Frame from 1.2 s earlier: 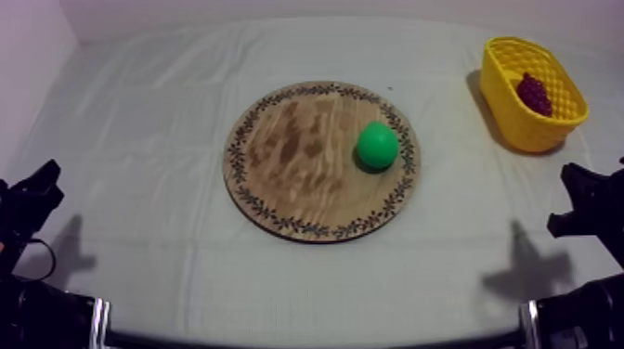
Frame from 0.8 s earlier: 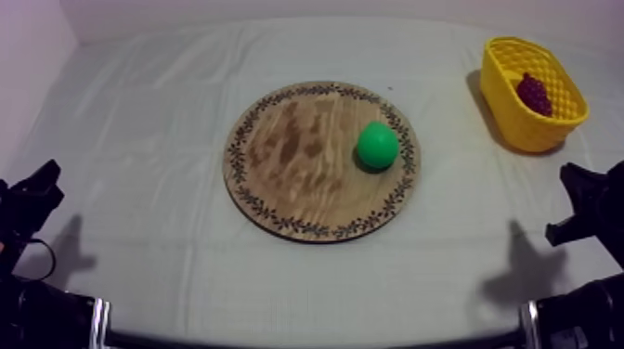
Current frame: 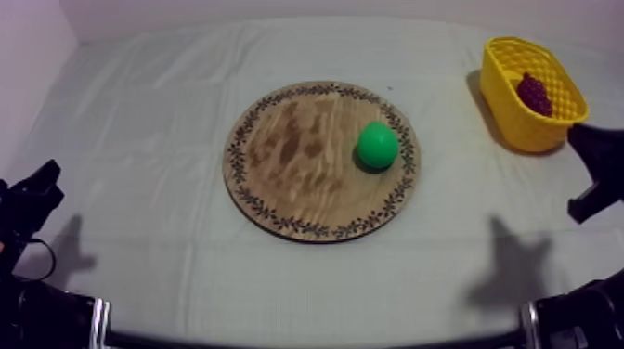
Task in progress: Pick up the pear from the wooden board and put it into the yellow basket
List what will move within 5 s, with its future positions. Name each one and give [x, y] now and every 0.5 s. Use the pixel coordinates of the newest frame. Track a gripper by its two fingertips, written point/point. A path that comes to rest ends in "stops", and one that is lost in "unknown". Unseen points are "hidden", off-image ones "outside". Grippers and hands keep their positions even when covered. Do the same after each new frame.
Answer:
green pear: [377, 145] [377, 145] [377, 145] [377, 145] [377, 145] [377, 145] [377, 145] [377, 145] [382, 138] [424, 88] [518, 38]
robot's right gripper: [576, 133]/[577, 132] [541, 15]/[542, 14] outside [399, 41]/[399, 41] [394, 85]/[394, 85] [359, 112]/[425, 86] [363, 146]/[423, 120] [355, 154]/[412, 133] [359, 149]/[397, 135] [394, 90]/[431, 77] [513, 18]/[549, 13]

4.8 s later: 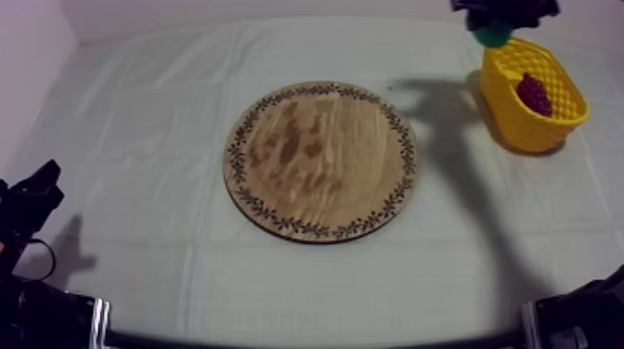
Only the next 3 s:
green pear: [493, 29] [556, 52] [530, 81] [520, 104] [518, 107] stops
robot's right gripper: [467, 31]/[504, 24] [535, 48]/[569, 45] [509, 77]/[543, 74] [503, 83]/[549, 80] [536, 60]/[577, 61] [571, 100]/[603, 98] [581, 170]/[586, 169]

